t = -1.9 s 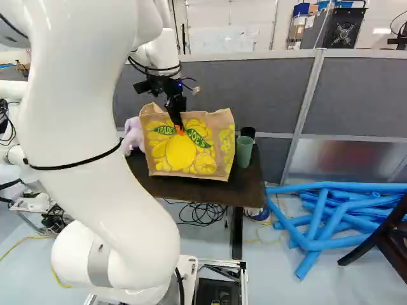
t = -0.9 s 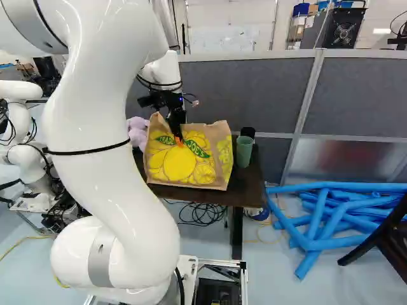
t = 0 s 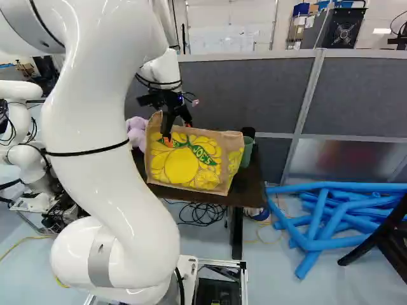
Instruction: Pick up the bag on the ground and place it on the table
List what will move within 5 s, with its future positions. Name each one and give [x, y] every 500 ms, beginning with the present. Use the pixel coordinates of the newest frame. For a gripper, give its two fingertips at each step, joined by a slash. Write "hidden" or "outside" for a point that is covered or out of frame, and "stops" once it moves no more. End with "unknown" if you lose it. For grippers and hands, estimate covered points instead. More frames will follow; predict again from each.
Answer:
lemon-print tote bag: [191, 158] [191, 158] [191, 158] [191, 158] [191, 158] [193, 157] [197, 153] [203, 147] [210, 141] [216, 135] [220, 130]
black gripper with orange fingertips: [169, 146]/[189, 133] [169, 140]/[190, 127] [169, 133]/[192, 121] [167, 125]/[191, 114] stops

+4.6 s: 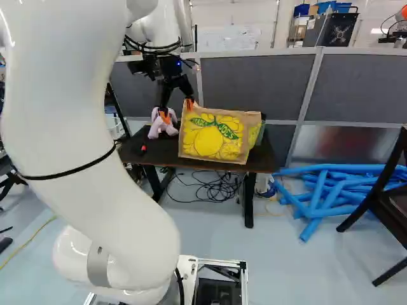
lemon-print tote bag: [218, 134] [221, 129] [225, 123] [225, 122] stops
black gripper with orange fingertips: [167, 123]/[190, 112] [167, 123]/[190, 112] [167, 123]/[190, 112] [167, 124]/[190, 112] [167, 124]/[190, 112] [168, 125]/[191, 113] [169, 128]/[193, 115] [171, 133]/[196, 118] [173, 138]/[198, 120] [176, 141]/[200, 122] [180, 143]/[201, 122]

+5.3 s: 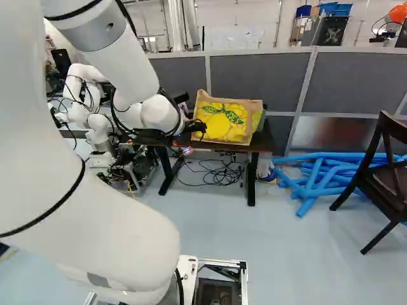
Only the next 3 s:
black gripper with orange fingertips: [182, 144]/[200, 123] [184, 145]/[195, 125] [184, 147]/[191, 128] [183, 149]/[187, 132] [182, 151]/[184, 134] stops

